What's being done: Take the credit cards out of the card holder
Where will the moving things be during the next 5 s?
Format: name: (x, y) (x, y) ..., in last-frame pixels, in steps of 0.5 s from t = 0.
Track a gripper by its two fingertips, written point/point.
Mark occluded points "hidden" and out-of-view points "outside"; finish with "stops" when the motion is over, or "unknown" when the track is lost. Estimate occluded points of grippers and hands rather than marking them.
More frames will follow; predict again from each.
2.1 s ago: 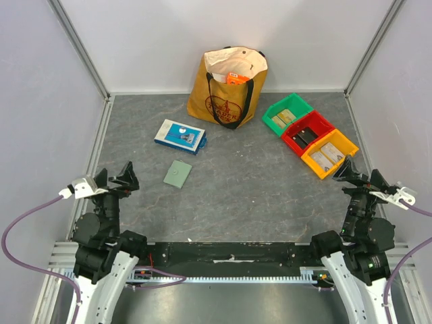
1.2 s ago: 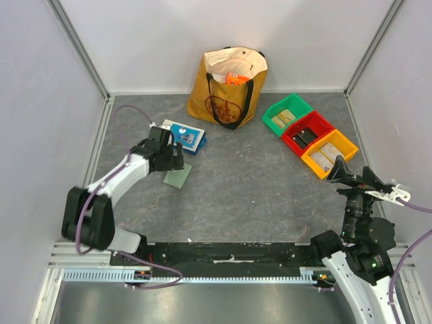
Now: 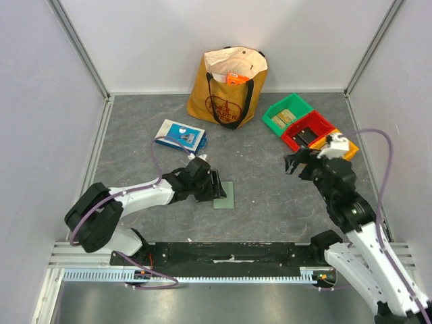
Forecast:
robot's left gripper: (213, 198)/(225, 195) (210, 195)/(221, 193) (213, 198)/(220, 197) (217, 197)/(217, 197) (216, 198)/(216, 198) (211, 198)/(224, 194) (210, 196)/(223, 196) (214, 195)/(221, 196) (210, 194)/(214, 194) (190, 194)/(202, 192) (219, 192)/(225, 194)
robot's right gripper: (285, 155)/(306, 158) (248, 189)/(258, 192) (231, 194)/(238, 197) (227, 194)/(234, 196) (227, 194)/(229, 195) (228, 196)/(228, 196) stops

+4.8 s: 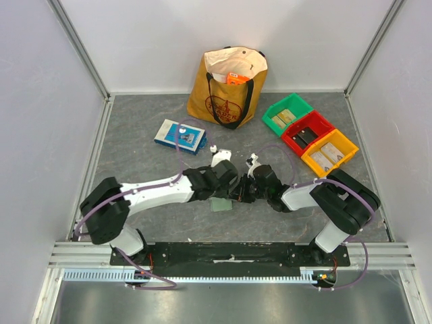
robot's left gripper: (218, 189)/(226, 190) (216, 195)/(222, 197) (219, 196)/(219, 196) (205, 191)/(205, 191) (197, 199)/(197, 199) (201, 198)/(201, 198) (201, 199)/(201, 199) (198, 201)/(198, 201) (195, 200)/(195, 200) stops
robot's right gripper: (228, 198)/(228, 198) (228, 198)/(228, 198) (228, 198)/(228, 198) (228, 198)/(228, 198) (222, 193)/(239, 192) (213, 205)/(232, 195) (223, 198)/(238, 190) (249, 186)/(250, 185) (246, 193)/(256, 189) (215, 186)/(231, 178) (219, 189)/(228, 184)

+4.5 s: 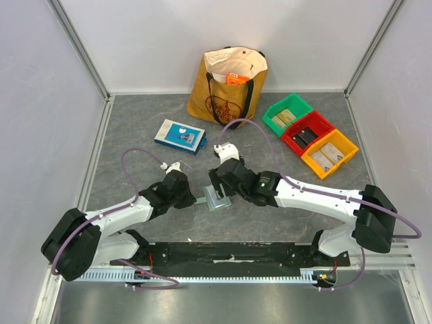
robot's left gripper: (195, 200)/(195, 200) (194, 200)/(194, 200) (193, 200)/(193, 200) (186, 190)/(197, 188) (202, 193)/(208, 192) (201, 199)/(205, 198) (200, 197)/(204, 196) (199, 198)/(203, 197) (195, 195)/(198, 194) (194, 196)/(197, 195) (197, 195)/(201, 194)
robot's right gripper: (216, 186)/(233, 178) (216, 191)/(229, 184) (238, 191)/(238, 191) (236, 190)/(236, 190) (235, 189)/(235, 189) (233, 187)/(233, 187) (233, 190)/(243, 189) (207, 176)/(219, 172) (206, 188)/(217, 184) (212, 188)/(222, 188) (213, 187)/(221, 188)

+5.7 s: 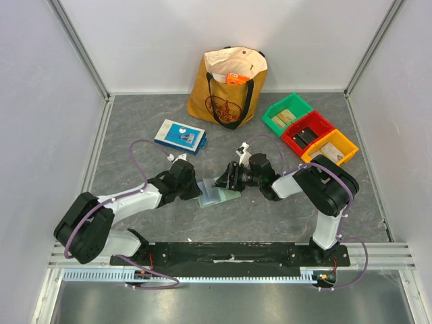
green card holder: (219, 191) (219, 192) (220, 192) (229, 190) stops
robot's left gripper: (201, 192)/(201, 192) (206, 193)/(206, 193) (212, 190)/(213, 190) (201, 186)/(205, 185) (197, 191)/(205, 190) (198, 195)/(202, 195) stops
robot's right gripper: (213, 187)/(221, 188) (213, 187)/(221, 188) (213, 187)/(222, 188) (216, 191)/(231, 187) (215, 193)/(232, 187) (217, 192)/(232, 187) (226, 189)/(241, 183) (240, 181)/(257, 175) (243, 173)/(260, 167) (217, 188)/(230, 182) (214, 193)/(231, 185)

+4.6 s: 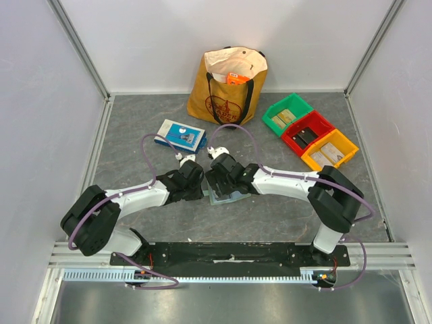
black credit card: (222, 190) (222, 190) (222, 190) (222, 190) (222, 190) (222, 190) (222, 190) (227, 189) (238, 186) stops
robot's left gripper: (199, 195)/(202, 195) (199, 195)/(202, 195) (199, 195)/(202, 195) (199, 195)/(202, 195) (199, 195)/(202, 195) (199, 195)/(202, 195) (199, 195)/(202, 195) (199, 195)/(202, 195) (205, 186)/(210, 186) (226, 185)/(231, 184) (230, 187)/(235, 185)
robot's right gripper: (215, 191)/(230, 183) (215, 193)/(232, 185) (217, 193)/(234, 185) (225, 187)/(243, 180) (227, 188)/(245, 181) (220, 187)/(239, 178) (222, 186)/(242, 176) (216, 187)/(231, 179) (234, 182)/(241, 180) (243, 185)/(244, 185) (242, 186)/(243, 186)

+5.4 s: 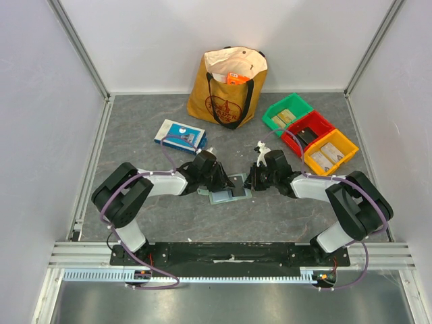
black credit card: (238, 186) (238, 186) (237, 186) (235, 187) (234, 186) (233, 187) (230, 188) (232, 188) (232, 188) (226, 191) (217, 190)
robot's left gripper: (231, 188)/(234, 186) (233, 190)/(234, 189) (233, 190)/(233, 190) (229, 190)/(229, 190) (229, 188)/(232, 187) (229, 189)/(229, 189) (224, 192)/(225, 191) (224, 190)/(230, 187) (228, 188)/(229, 188) (222, 192)/(222, 192) (212, 190)/(212, 190)

